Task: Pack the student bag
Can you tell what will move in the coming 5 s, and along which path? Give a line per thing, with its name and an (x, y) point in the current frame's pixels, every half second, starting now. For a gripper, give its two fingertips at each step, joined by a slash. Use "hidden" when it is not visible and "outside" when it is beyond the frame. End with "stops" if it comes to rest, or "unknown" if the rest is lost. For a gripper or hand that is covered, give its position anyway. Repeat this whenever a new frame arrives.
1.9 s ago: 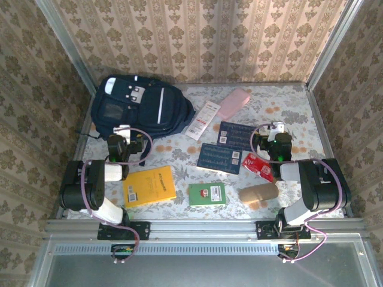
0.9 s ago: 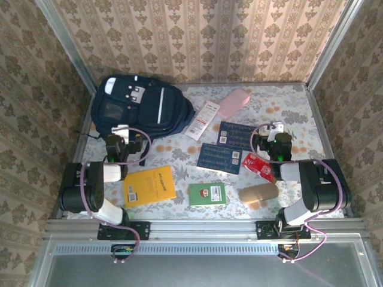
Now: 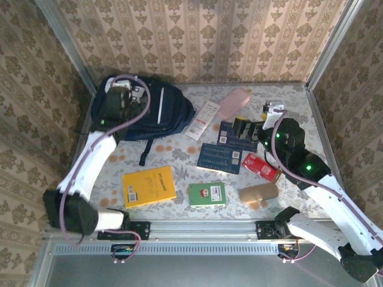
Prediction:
navy blue backpack: (141, 108) (141, 108) (141, 108) (143, 108) (145, 109) (161, 116) (168, 126) (170, 131) (166, 135) (160, 136) (156, 135)
robot's left gripper: (119, 104)/(143, 101) (150, 99)/(164, 97) (160, 105)/(169, 101) (167, 103)/(168, 103) (162, 96)/(163, 96) (170, 94)/(171, 94) (182, 112)/(182, 112) (181, 116)/(182, 116) (180, 115)/(183, 116) (175, 108)/(188, 113) (174, 127)/(189, 133)
robot's right gripper: (237, 117)/(261, 115) (220, 123)/(234, 126) (217, 125)/(231, 127) (219, 127)/(229, 128) (213, 115)/(225, 117) (207, 104)/(221, 109) (208, 132)/(213, 136) (208, 125)/(215, 132) (205, 127)/(205, 127) (189, 145)/(189, 145) (190, 146)/(190, 147)

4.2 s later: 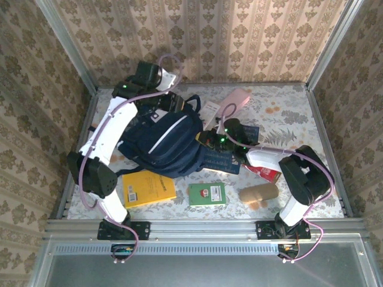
navy blue backpack: (163, 137) (158, 136) (154, 135) (154, 135) (156, 135) (169, 138) (167, 140) (164, 143) stops
robot's left gripper: (173, 103)/(182, 106) (172, 120)/(186, 124) (172, 129)/(188, 136) (185, 137)/(186, 137) (183, 130)/(183, 130) (189, 138)/(189, 139) (177, 143)/(177, 143) (169, 149)/(169, 149) stops
robot's right gripper: (196, 137)/(197, 137) (190, 146)/(190, 146) (190, 146)/(190, 147) (190, 147)/(190, 147) (200, 132)/(209, 134) (224, 117)/(231, 121) (207, 147)/(213, 143) (198, 162)/(202, 154) (194, 165)/(196, 158) (194, 162)/(196, 155) (195, 158)/(195, 157)

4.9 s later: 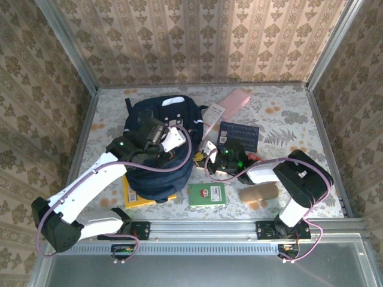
navy blue backpack: (163, 146) (165, 141) (168, 137) (168, 135) (168, 135) (168, 134) stops
robot's left gripper: (171, 150)/(171, 150) (177, 139)/(178, 139) (186, 134)/(187, 134) (192, 134)/(192, 134) (167, 140)/(178, 137) (160, 170)/(170, 161) (157, 169)/(169, 163) (157, 170)/(169, 165) (158, 169)/(170, 165) (161, 164)/(174, 160) (163, 169)/(176, 165)
robot's right gripper: (194, 158)/(195, 157) (195, 165)/(196, 165) (191, 168)/(191, 168) (187, 167)/(188, 167) (182, 166)/(182, 166) (182, 160)/(184, 158) (204, 138)/(209, 140) (200, 145)/(206, 150) (198, 148)/(203, 154) (193, 143)/(194, 144) (191, 138)/(191, 139)

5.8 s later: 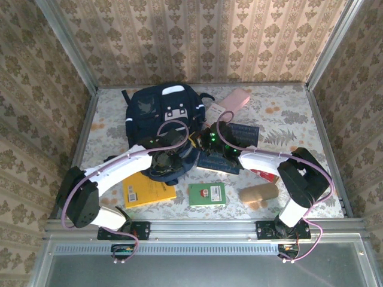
navy blue backpack: (165, 130) (166, 129) (172, 124) stops
robot's left gripper: (170, 167)/(176, 166) (173, 165)/(174, 165) (170, 160)/(171, 160) (164, 161)/(164, 161) (161, 162)/(162, 162) (164, 161)/(165, 161) (177, 155)/(177, 155) (167, 166)/(178, 166) (172, 166)/(176, 166) (174, 162)/(175, 162) (177, 160)/(178, 160)
robot's right gripper: (190, 137)/(190, 138) (189, 136)/(189, 136) (197, 135)/(197, 135) (198, 132)/(199, 132) (199, 130)/(199, 130) (199, 124)/(206, 128) (211, 128)/(219, 134) (198, 140)/(205, 145) (197, 140)/(202, 144) (197, 144)/(204, 151) (189, 145)/(195, 153)

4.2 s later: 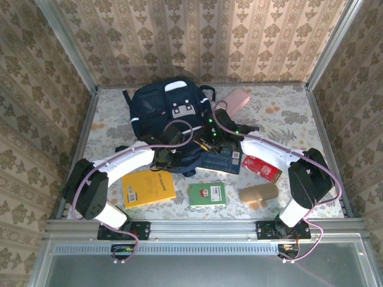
robot's left gripper: (174, 165)/(175, 165) (175, 159)/(175, 159) (179, 160)/(179, 160) (179, 159)/(180, 159) (179, 157)/(179, 157) (179, 153)/(180, 153) (179, 153)/(179, 153) (177, 156)/(177, 156) (171, 155)/(171, 155) (162, 153)/(162, 153) (172, 153)/(173, 153)
robot's right gripper: (196, 140)/(202, 144) (193, 146)/(199, 153) (187, 145)/(192, 153) (188, 149)/(189, 150) (190, 145)/(191, 146) (189, 141)/(190, 141) (188, 140)/(189, 140) (191, 140)/(192, 140) (196, 137)/(197, 137) (198, 135)/(198, 135) (211, 127)/(221, 132)

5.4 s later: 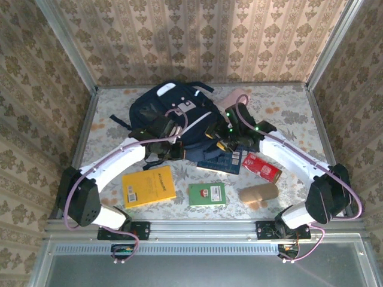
tan glasses case: (259, 193) (259, 193) (259, 193) (259, 193) (259, 193) (259, 193) (259, 193) (259, 193) (259, 193) (259, 193) (256, 181)
robot's left gripper: (182, 156)/(183, 156) (183, 156)/(184, 156) (183, 155)/(183, 155) (170, 151)/(171, 151) (157, 147)/(157, 147) (145, 145)/(151, 142) (140, 144)/(150, 141) (169, 145)/(179, 147) (173, 139)/(184, 141) (172, 137)/(183, 139) (169, 136)/(180, 137)
robot's right gripper: (208, 135)/(217, 144) (197, 140)/(202, 147) (201, 143)/(201, 143) (202, 139)/(203, 139) (203, 137)/(203, 137) (203, 136)/(204, 136) (194, 140)/(201, 143) (231, 142)/(248, 147) (264, 186)/(276, 203) (259, 182)/(266, 200) (260, 181)/(265, 193)

